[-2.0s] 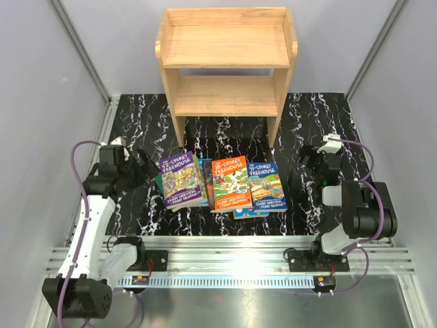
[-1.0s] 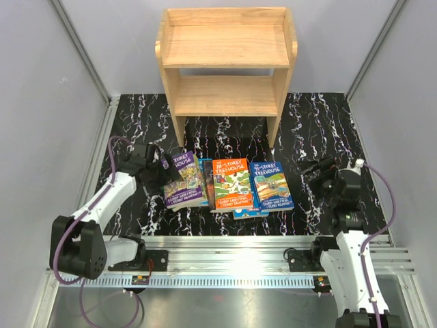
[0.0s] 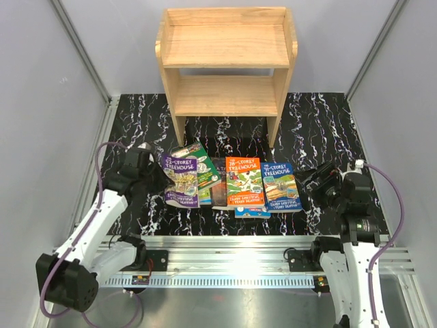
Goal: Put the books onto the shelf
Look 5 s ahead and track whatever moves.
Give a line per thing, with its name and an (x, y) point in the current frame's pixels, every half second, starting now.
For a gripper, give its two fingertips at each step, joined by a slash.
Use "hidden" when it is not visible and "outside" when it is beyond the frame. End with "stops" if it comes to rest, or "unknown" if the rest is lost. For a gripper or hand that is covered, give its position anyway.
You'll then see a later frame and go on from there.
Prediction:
purple 52-Storey Treehouse book: (181, 181) (193, 85) (211, 32) (213, 39) (211, 41) stops
dark green book with coins: (195, 167) (195, 167) (195, 167) (195, 167) (195, 167) (198, 166) (196, 165) (187, 165) (185, 150) (196, 101) (204, 45)
lime green 65-Storey Treehouse book: (190, 180) (190, 180) (190, 180) (190, 180) (190, 180) (192, 178) (194, 175) (197, 171) stops
robot's left gripper: (171, 185)/(173, 184) (178, 97)/(180, 97) (197, 41)/(200, 38) (184, 36)/(197, 23) (156, 128)/(177, 118) (172, 178)/(193, 171) (179, 172)/(197, 166) (184, 163)/(185, 162) (167, 157)/(168, 157) (177, 108)/(178, 108) (181, 41)/(182, 40)
robot's right gripper: (295, 173)/(307, 189) (288, 164)/(299, 179) (288, 169)/(299, 183) (288, 169)/(300, 182) (287, 169)/(300, 183) (288, 174)/(301, 189) (291, 178)/(304, 192) (291, 178)/(305, 193) (286, 171)/(298, 186) (285, 167)/(298, 182) (284, 171)/(297, 185)

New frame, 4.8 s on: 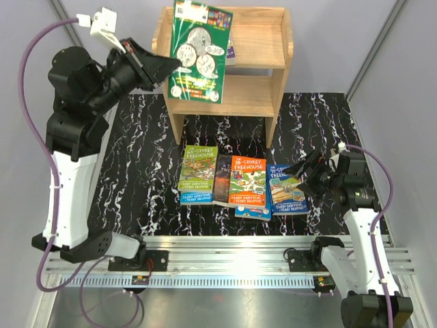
purple 52-Storey Treehouse book: (211, 42) (211, 42) (211, 42) (211, 42) (210, 42) (210, 42) (209, 42) (205, 42) (187, 42) (179, 43) (176, 43)
dark green book with coins: (199, 51) (212, 33) (214, 42) (214, 42) (212, 41) (210, 40) (209, 38) (204, 38) (186, 37) (179, 36) (175, 35)
robot's left gripper: (176, 59)/(177, 59) (193, 36)/(194, 36) (184, 43)/(196, 28) (178, 19)/(193, 7) (271, 45)/(292, 42) (241, 40)/(264, 35) (242, 42)/(264, 39) (232, 48)/(253, 44) (205, 49)/(229, 44) (200, 47)/(228, 42) (202, 37)/(230, 30)
robot's right gripper: (284, 171)/(297, 185) (284, 171)/(297, 185) (285, 166)/(298, 178) (292, 137)/(305, 148) (294, 158)/(308, 167) (293, 172)/(307, 180) (291, 168)/(305, 178) stops

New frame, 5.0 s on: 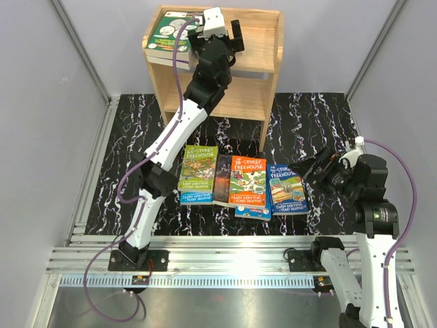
orange 78-Storey Treehouse book: (248, 182) (248, 182) (248, 182) (248, 182) (248, 182) (244, 180) (240, 179) (233, 156) (244, 113) (254, 94) (256, 91)
robot's left gripper: (202, 37)/(230, 30) (203, 33)/(231, 27) (228, 57)/(258, 60) (211, 150)/(233, 153) (224, 184)/(242, 184) (237, 187)/(242, 186) (231, 185)/(234, 185) (220, 164)/(224, 165) (234, 119)/(238, 119) (244, 112)/(248, 113) (250, 107)/(254, 107)
robot's right gripper: (290, 165)/(305, 177) (290, 163)/(304, 175) (298, 158)/(314, 172) (274, 164)/(287, 180) (253, 181)/(267, 195) (255, 187)/(263, 194) (248, 186)/(254, 191) (257, 152)/(277, 162) (276, 181)/(297, 191) (285, 201)/(306, 213) (287, 212)/(307, 226)

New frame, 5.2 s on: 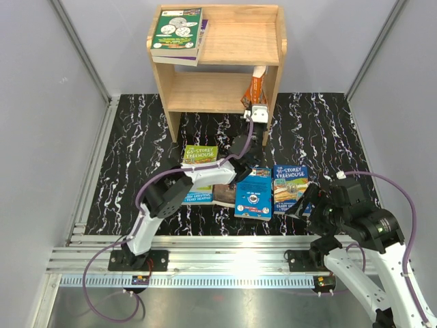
blue book with yellow spine: (253, 193) (253, 193) (253, 193) (253, 193) (253, 193) (255, 193) (253, 192) (249, 197) (250, 202) (249, 198) (234, 157)
robot's left gripper: (253, 101)/(257, 102) (252, 95)/(256, 95) (241, 92)/(257, 92) (237, 115)/(262, 117) (232, 136)/(255, 140) (237, 194)/(255, 196) (238, 193)/(254, 190) (232, 201)/(238, 199) (239, 202)/(246, 199) (245, 202)/(248, 201) (221, 155)/(225, 155)
robot's right gripper: (287, 212)/(307, 227) (286, 221)/(305, 237) (283, 219)/(302, 234) (283, 219)/(302, 234) (267, 202)/(286, 216) (260, 190)/(280, 200) (262, 194)/(266, 197) (261, 196)/(261, 196) (263, 202)/(263, 202) (264, 205)/(266, 207) (269, 171)/(288, 184)

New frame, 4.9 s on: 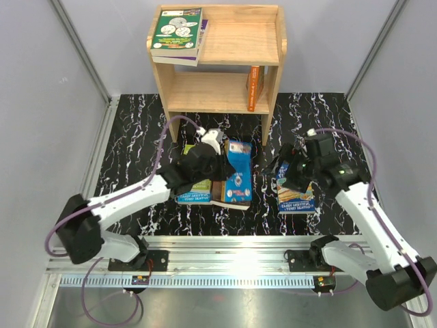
blue book with yellow spine: (238, 172) (224, 106) (226, 86) (222, 89) (227, 88) (233, 87) (239, 85) stops
robot's left gripper: (231, 170)/(234, 170) (216, 111)/(220, 112) (227, 101)/(231, 102) (219, 108)/(224, 108) (226, 107)/(230, 107) (231, 90)/(235, 89) (235, 78)/(239, 78) (226, 84)/(247, 86) (208, 103)/(233, 105) (206, 170)/(225, 171) (175, 165)/(194, 162)
robot's right gripper: (264, 173)/(283, 185) (277, 192)/(298, 205) (280, 207)/(301, 222) (280, 212)/(301, 226) (280, 214)/(301, 228) (281, 214)/(302, 229) (281, 214)/(302, 229) (281, 214)/(301, 229) (271, 205)/(291, 218) (246, 185)/(262, 198) (245, 180)/(261, 193)

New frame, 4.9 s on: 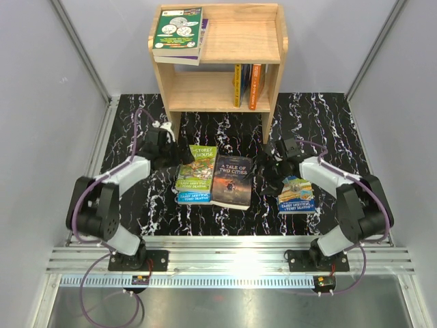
lime green 65-Storey Treehouse book: (197, 169) (198, 169) (191, 165) (198, 133) (208, 111) (220, 99) (225, 90) (223, 89) (218, 88) (216, 84) (217, 83)
robot's left gripper: (175, 163)/(194, 160) (191, 168)/(196, 167) (178, 163)/(179, 162) (188, 136)/(189, 136) (201, 112)/(203, 112) (213, 103)/(215, 103) (224, 103)/(226, 104) (219, 101)/(221, 101) (212, 96)/(214, 97) (216, 84)/(218, 83) (212, 80)/(223, 79)
robot's right gripper: (245, 180)/(261, 193) (251, 184)/(268, 196) (254, 189)/(272, 201) (258, 194)/(276, 205) (264, 204)/(284, 215) (266, 217)/(286, 228) (266, 222)/(285, 234) (264, 223)/(282, 235) (264, 228)/(281, 241) stops

